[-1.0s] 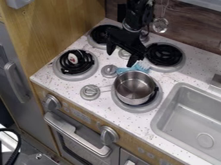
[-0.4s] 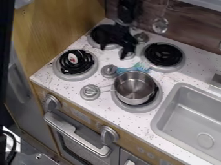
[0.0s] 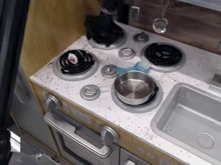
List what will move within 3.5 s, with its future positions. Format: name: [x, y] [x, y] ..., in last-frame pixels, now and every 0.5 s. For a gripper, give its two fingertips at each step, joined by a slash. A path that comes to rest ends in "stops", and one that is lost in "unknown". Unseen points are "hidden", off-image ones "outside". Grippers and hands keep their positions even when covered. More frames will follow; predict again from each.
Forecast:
toy sushi roll: [75, 57] [75, 57] [75, 57] [75, 58] [78, 58] [115, 56] [115, 57] [107, 52]
black robot gripper: [88, 39]/[107, 46] [68, 48]/[86, 53] [66, 54]/[83, 57] [69, 59]/[83, 60] [75, 60]/[84, 62] [113, 57]/[121, 57] [108, 51]/[123, 54] [106, 50]/[122, 53]

